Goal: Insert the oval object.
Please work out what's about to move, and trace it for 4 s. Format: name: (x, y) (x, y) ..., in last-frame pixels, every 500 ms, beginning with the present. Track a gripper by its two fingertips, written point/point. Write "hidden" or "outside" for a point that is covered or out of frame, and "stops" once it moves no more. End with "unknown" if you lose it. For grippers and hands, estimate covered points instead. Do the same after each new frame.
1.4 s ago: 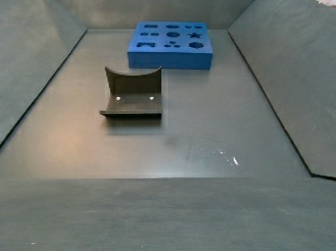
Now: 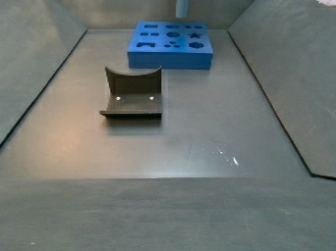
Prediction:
light blue oval peg: (182, 1) (183, 1) (183, 0) (180, 1) (176, 5) (174, 9) (176, 16) (178, 24) (178, 27)
robot gripper: outside outside outside outside (172, 4)/(177, 2) (171, 7)/(176, 4) (173, 14)/(178, 11) (174, 23)/(180, 20) (174, 26)/(180, 23)

